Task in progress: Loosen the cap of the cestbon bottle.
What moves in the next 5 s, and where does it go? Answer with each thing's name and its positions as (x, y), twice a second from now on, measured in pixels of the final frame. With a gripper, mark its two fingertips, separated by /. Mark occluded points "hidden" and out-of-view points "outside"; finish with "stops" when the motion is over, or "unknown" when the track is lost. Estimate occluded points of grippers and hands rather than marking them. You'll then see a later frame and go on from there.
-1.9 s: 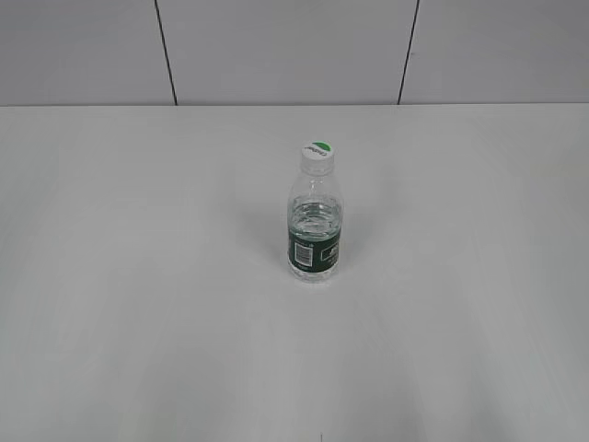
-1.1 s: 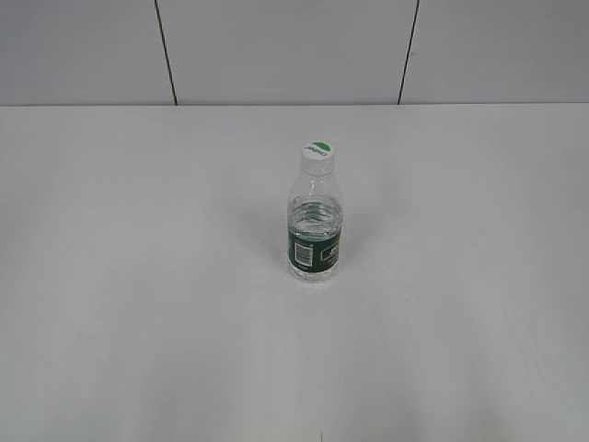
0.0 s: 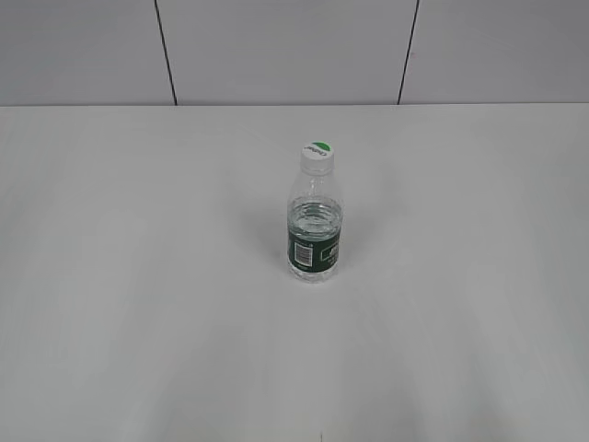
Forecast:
robot's left gripper: outside outside outside outside outside outside outside outside outside/(24, 134) (56, 164)/(93, 185) (95, 175)/(126, 198)

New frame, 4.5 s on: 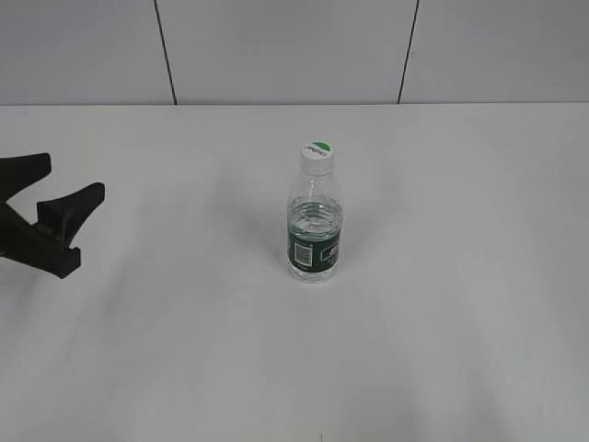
robot's left gripper: (57, 165)/(95, 186) (96, 176)/(126, 199) (132, 203)/(157, 227) (161, 208)/(180, 235) (180, 205)/(195, 235) (180, 206)/(195, 237) (215, 226)/(229, 264) (240, 218)/(253, 257) (259, 220)/(272, 261) (277, 229)/(290, 268) (307, 224)/(319, 260)

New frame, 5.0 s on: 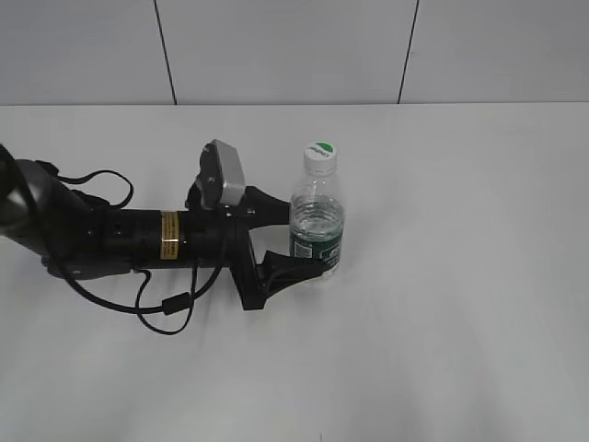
robot's left gripper: (309, 225)/(322, 261) (317, 232)/(331, 266) (320, 217)/(336, 250) (326, 212)/(339, 239) (327, 216)/(339, 241) (328, 219)/(339, 244) stops

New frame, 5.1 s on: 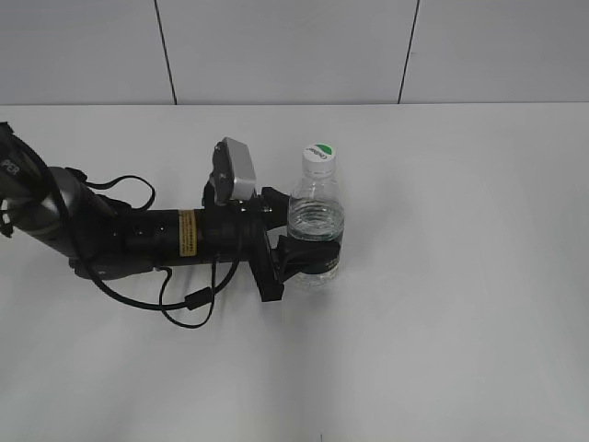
robot's right gripper: outside outside (524, 99)/(564, 70) (386, 130)/(418, 102) (330, 139)/(359, 111) (305, 162)/(333, 134) (302, 176)/(329, 149) (305, 180)/(328, 156) (309, 167)/(325, 150) (306, 168)/(323, 151) (296, 172)/(320, 149)

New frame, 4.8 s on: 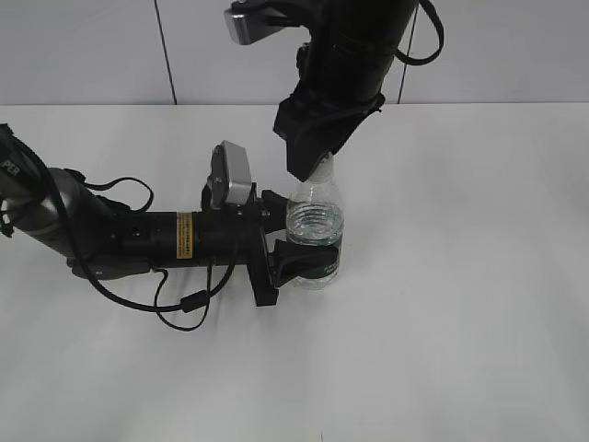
robot's right gripper: (297, 172)/(320, 150) (300, 170)/(321, 149) (300, 179)/(320, 159) (304, 163)/(332, 148) (299, 162)/(329, 150) (302, 161)/(329, 151) (301, 172)/(328, 161) (304, 170)/(329, 160) (313, 173)/(323, 153) (323, 174)/(313, 151) (322, 167)/(312, 143)

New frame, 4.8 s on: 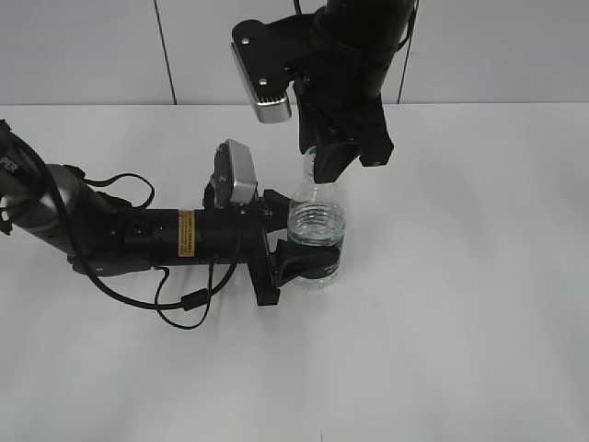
robot's right gripper: (325, 174)/(311, 151) (294, 137)/(290, 97) (290, 119)/(333, 102) (294, 134)/(339, 119) (290, 150)/(335, 137) (288, 165)/(331, 152) (300, 162)/(325, 153) (308, 168)/(314, 148) (317, 170)/(305, 148) (316, 170)/(306, 147) (315, 175)/(304, 138)

